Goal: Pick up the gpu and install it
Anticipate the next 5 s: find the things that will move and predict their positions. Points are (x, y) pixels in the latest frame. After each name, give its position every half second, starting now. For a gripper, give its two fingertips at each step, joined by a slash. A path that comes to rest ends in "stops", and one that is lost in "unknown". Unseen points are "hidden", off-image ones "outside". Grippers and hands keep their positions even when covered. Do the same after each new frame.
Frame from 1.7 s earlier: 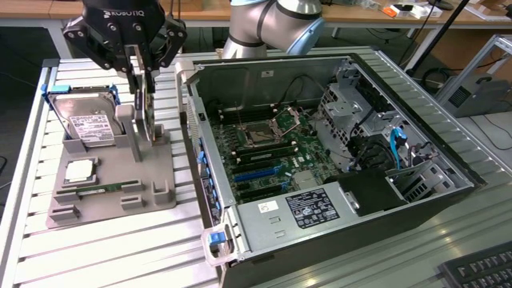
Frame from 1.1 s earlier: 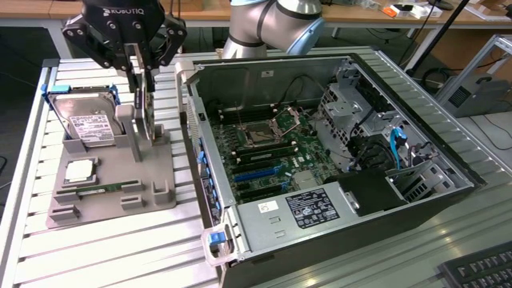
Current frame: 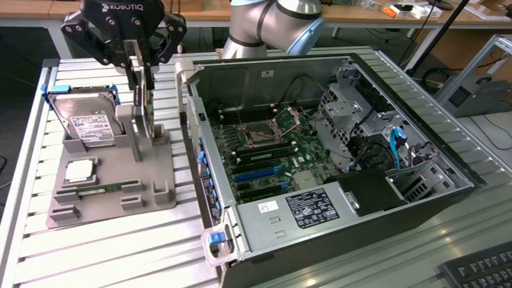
graphics card: (144, 106) (143, 105) (143, 104) (143, 104) (149, 104) (155, 103) (160, 103) (164, 102) (169, 102) (174, 102) (177, 101)
gripper: (149, 84)/(136, 85) (148, 83)/(135, 83) (148, 82)/(135, 82) (148, 82)/(135, 82) (154, 82)/(141, 83) (159, 82)/(146, 83) (164, 82)/(152, 82) (170, 81)/(157, 82) (172, 81)/(160, 82) (177, 81)/(165, 81) (181, 80)/(169, 81)

